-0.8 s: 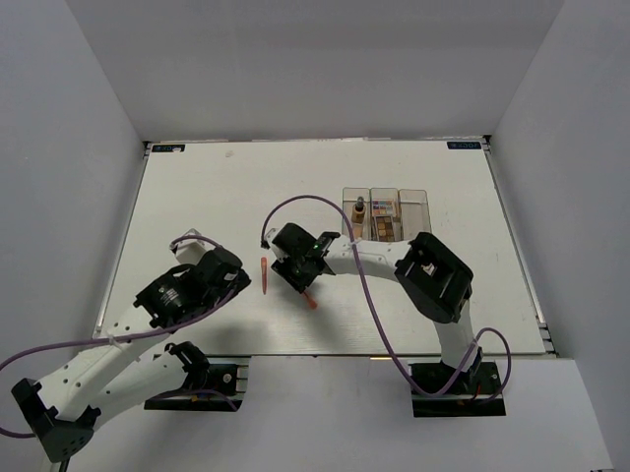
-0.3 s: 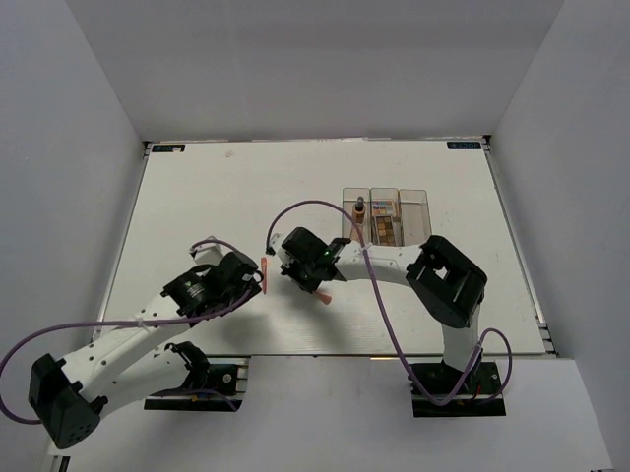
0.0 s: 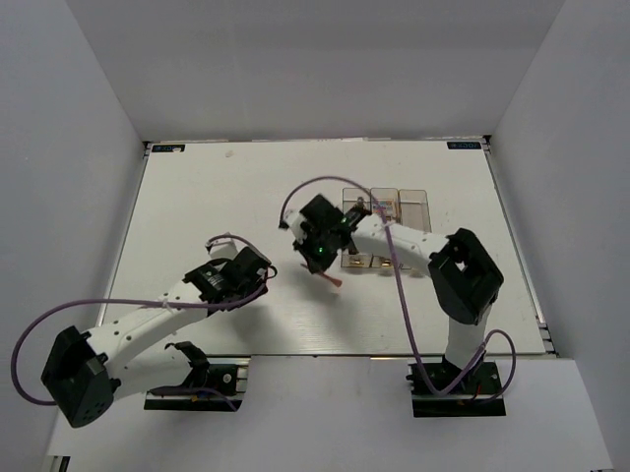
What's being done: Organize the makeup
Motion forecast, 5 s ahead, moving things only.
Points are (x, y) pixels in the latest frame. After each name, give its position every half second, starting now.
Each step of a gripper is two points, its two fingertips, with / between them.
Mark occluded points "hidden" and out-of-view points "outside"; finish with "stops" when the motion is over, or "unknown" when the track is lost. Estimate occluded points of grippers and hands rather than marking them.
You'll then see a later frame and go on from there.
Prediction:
pink makeup brush with flared bristles: (321, 274) (382, 206) (422, 215) (406, 230) stops
slim pink makeup brush: (264, 275) (264, 275) (264, 275) (264, 275) (265, 275) (280, 268) (363, 231) (414, 226) (419, 220) (422, 237) (423, 241)
robot's left gripper: (240, 296)/(259, 287) (248, 280)/(270, 275) (253, 274)/(276, 271) (257, 276)/(277, 274) (259, 275)/(271, 274) (269, 273)/(272, 273) (363, 223)/(365, 223) (419, 225)/(421, 225) (419, 218)/(421, 218) (412, 214)/(430, 212) (364, 196)/(391, 195)
robot's right gripper: (313, 268)/(313, 268) (369, 185)/(369, 185) (419, 208)/(419, 208) (404, 218)/(424, 216) (408, 203)/(429, 201) (407, 199)/(433, 195) (427, 198)/(427, 198) (444, 193)/(444, 193) (448, 194)/(448, 194) (449, 193)/(449, 193) (433, 198)/(461, 197)

